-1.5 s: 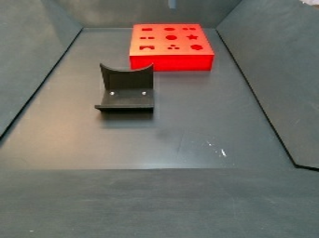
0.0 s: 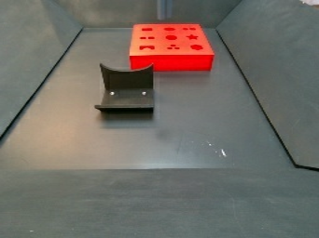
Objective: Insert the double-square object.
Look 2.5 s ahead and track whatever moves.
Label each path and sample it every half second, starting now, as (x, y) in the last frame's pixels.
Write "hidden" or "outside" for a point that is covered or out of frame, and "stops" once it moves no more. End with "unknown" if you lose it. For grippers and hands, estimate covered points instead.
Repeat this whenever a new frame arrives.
blue-gray double-square peg: (164, 8) (157, 10) (152, 11) (147, 13) (147, 16) (146, 18)

